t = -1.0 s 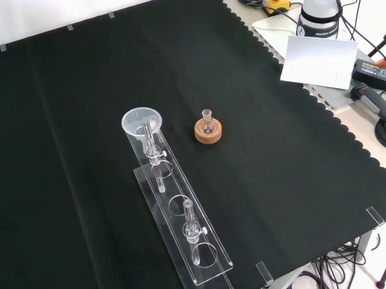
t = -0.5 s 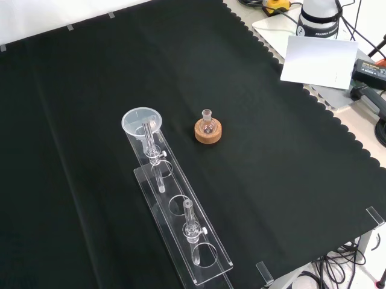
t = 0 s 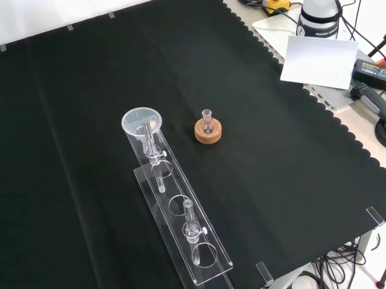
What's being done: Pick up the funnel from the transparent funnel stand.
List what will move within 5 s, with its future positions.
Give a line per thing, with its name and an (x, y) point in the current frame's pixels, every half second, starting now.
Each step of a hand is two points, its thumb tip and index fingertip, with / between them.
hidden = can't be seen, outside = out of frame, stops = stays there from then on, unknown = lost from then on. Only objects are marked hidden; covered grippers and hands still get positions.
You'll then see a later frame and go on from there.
white five-fingered robot hand: outside outside outside (173, 38)/(122, 28) (175, 50)/(122, 40) (178, 69)/(121, 62) (177, 91)/(117, 88) (176, 113)/(114, 114) (176, 120)/(113, 123) (171, 126)/(109, 130) (173, 132)/(112, 138)

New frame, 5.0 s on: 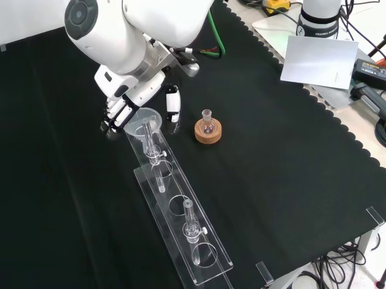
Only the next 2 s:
translucent plastic funnel: (142, 126) (144, 126) (147, 110) (150, 90) (153, 73)
white five-fingered robot hand: (173, 132)/(112, 138) (173, 133)/(115, 138) (174, 120)/(118, 119) (175, 102)/(121, 95) (176, 89)/(123, 75)

